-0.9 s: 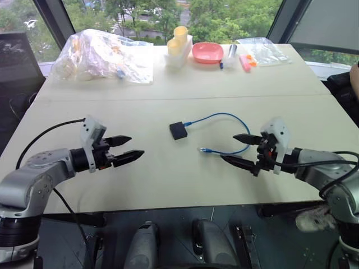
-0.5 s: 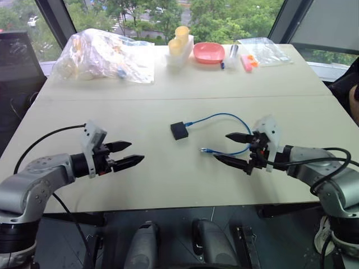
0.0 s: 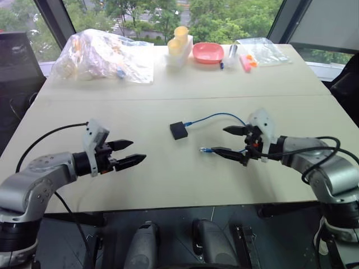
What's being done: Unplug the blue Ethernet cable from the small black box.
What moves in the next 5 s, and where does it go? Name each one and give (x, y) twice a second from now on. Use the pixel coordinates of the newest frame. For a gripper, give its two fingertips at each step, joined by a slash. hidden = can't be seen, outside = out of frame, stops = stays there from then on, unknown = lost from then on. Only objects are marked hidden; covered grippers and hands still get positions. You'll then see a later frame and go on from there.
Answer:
small black box: (178, 131) (178, 131) (178, 131) (167, 132) (170, 111) (173, 91) (171, 85) (168, 88) (164, 89) (162, 93) (164, 98)
blue Ethernet cable: (222, 133) (222, 133) (222, 133) (211, 132) (214, 123) (217, 115) (217, 112) (216, 113) (215, 113) (215, 114) (216, 116)
left gripper: (134, 142)/(147, 155) (136, 144)/(144, 163) (136, 153)/(148, 170) (131, 154)/(146, 170) (146, 125)/(155, 136) (161, 96)/(165, 102) (169, 84)/(170, 88) (170, 86)/(170, 89) (169, 85)/(168, 88) (168, 87)/(168, 91) (169, 92)/(169, 95)
right gripper: (222, 129)/(210, 149) (192, 105)/(188, 126) (194, 115)/(193, 133) (178, 126)/(179, 129) (184, 103)/(183, 107) (189, 80)/(188, 84) (188, 74)/(187, 78) (186, 79)/(182, 92) (179, 87)/(177, 100) (174, 88)/(175, 93) (172, 86)/(172, 91)

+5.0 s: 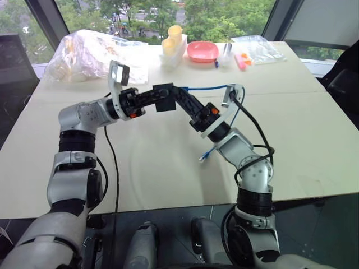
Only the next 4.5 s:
small black box: (164, 98) (165, 98) (165, 98) (165, 98) (165, 98) (164, 98) (164, 103) (167, 105) (173, 105) (167, 116)
blue Ethernet cable: (216, 116) (216, 116) (216, 116) (216, 116) (215, 115) (214, 115) (227, 116) (241, 120) (233, 128) (233, 128)
left gripper: (169, 92)/(169, 95) (170, 93)/(170, 96) (171, 93)/(170, 96) (170, 92)/(170, 95) (170, 92)/(170, 95) (171, 92)/(170, 95) (168, 98)/(167, 101) (169, 102)/(169, 104) (175, 101)/(177, 104) (175, 103)/(187, 112)
right gripper: (172, 86)/(172, 91) (172, 87)/(172, 91) (170, 87)/(171, 90) (169, 86)/(170, 89) (172, 86)/(173, 90) (175, 88)/(176, 91) (196, 91)/(196, 93) (215, 100)/(215, 103) (217, 118)/(217, 122) (201, 124)/(218, 128)

